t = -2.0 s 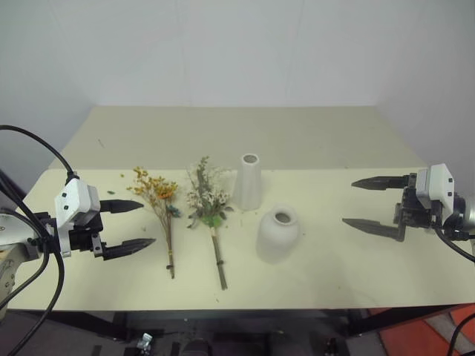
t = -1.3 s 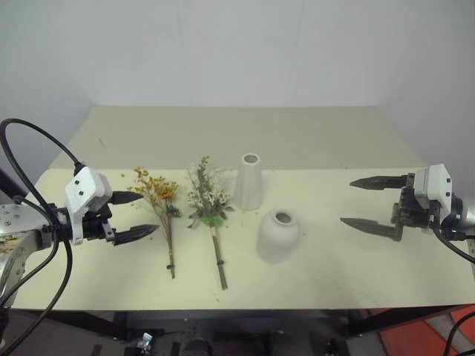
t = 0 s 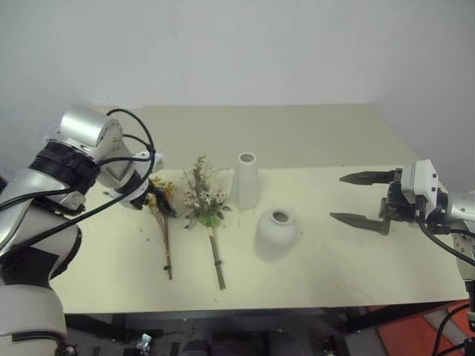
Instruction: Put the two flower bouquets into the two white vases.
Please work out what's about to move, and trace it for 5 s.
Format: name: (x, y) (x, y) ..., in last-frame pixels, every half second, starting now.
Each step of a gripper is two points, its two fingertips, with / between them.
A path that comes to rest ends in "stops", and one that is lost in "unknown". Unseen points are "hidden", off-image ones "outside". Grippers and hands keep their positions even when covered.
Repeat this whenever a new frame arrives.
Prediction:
yellow flower bouquet: (157, 214) (158, 214) (159, 214) (152, 203) (135, 122) (154, 65) (188, 37) (226, 44) (245, 52) (251, 55) (255, 58)
left gripper: (151, 207)/(176, 217) (154, 218)/(173, 223) (162, 225)/(170, 228) (150, 220)/(155, 222) (144, 155)/(148, 157) (177, 102)/(180, 105) (215, 72)/(218, 75) (251, 78)/(254, 81) (265, 90)/(269, 93) (265, 93)/(269, 96) (264, 95)/(268, 98)
right gripper: (339, 179)/(330, 214) (338, 179)/(329, 214) (336, 181)/(328, 217) (333, 182)/(327, 217) (334, 178)/(328, 214) (338, 169)/(328, 201) (342, 157)/(329, 183) (342, 150)/(328, 171) (340, 150)/(325, 171) (338, 153)/(323, 173) (335, 154)/(321, 174)

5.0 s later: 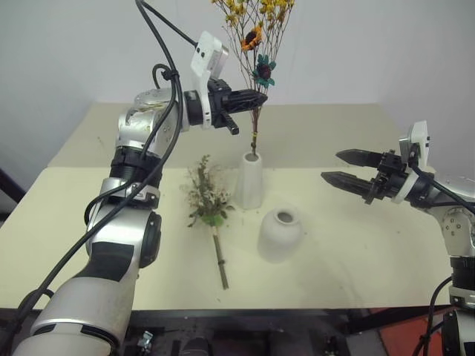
yellow flower bouquet: (255, 58) (256, 80) (256, 99) (253, 118) (253, 125) (252, 130) stops
white and pink flower bouquet: (210, 213) (210, 213) (210, 213) (210, 213) (210, 213) (210, 213) (213, 214) (213, 212) (174, 163) (182, 66) (243, 68)
left gripper: (264, 95)/(268, 98) (262, 116)/(266, 119) (260, 136)/(263, 138) (238, 156)/(250, 166) (218, 184)/(235, 194) (205, 208)/(225, 220) (214, 225)/(229, 231) (206, 225)/(212, 227) (169, 184)/(174, 186) (197, 109)/(202, 112) (256, 113)/(262, 116)
right gripper: (335, 154)/(321, 174) (335, 157)/(321, 177) (335, 157)/(320, 177) (331, 158)/(317, 179) (325, 159)/(313, 181) (321, 159)/(310, 182) (319, 162)/(308, 185) (319, 165)/(308, 188) (326, 173)/(320, 200) (336, 186)/(336, 221) (342, 187)/(343, 223)

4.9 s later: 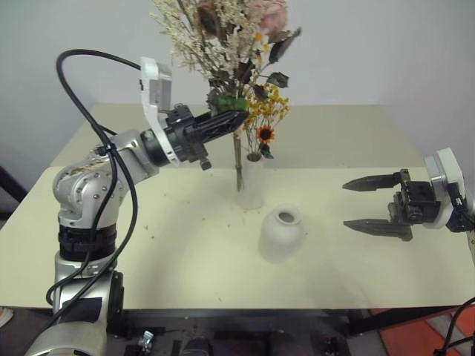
white and pink flower bouquet: (229, 67) (295, 74) (324, 82) (321, 81) (318, 76) (322, 82) (320, 97) (312, 122) (303, 146) (303, 154) (305, 152)
left gripper: (244, 111)/(249, 113) (299, 121)/(305, 124) (324, 132)/(330, 136) (321, 131)/(328, 135) (318, 125)/(325, 128) (319, 133)/(326, 136) (314, 147)/(320, 151) (305, 167)/(313, 173) (294, 184)/(306, 197) (253, 180)/(267, 206) (192, 176)/(205, 206)
right gripper: (342, 187)/(343, 222) (343, 188)/(343, 225) (345, 190)/(344, 228) (345, 189)/(344, 227) (347, 188)/(345, 225) (354, 187)/(351, 224) (357, 187)/(353, 223) (356, 187)/(352, 224) (356, 187)/(351, 225) (357, 189)/(352, 226) (358, 192)/(353, 227)

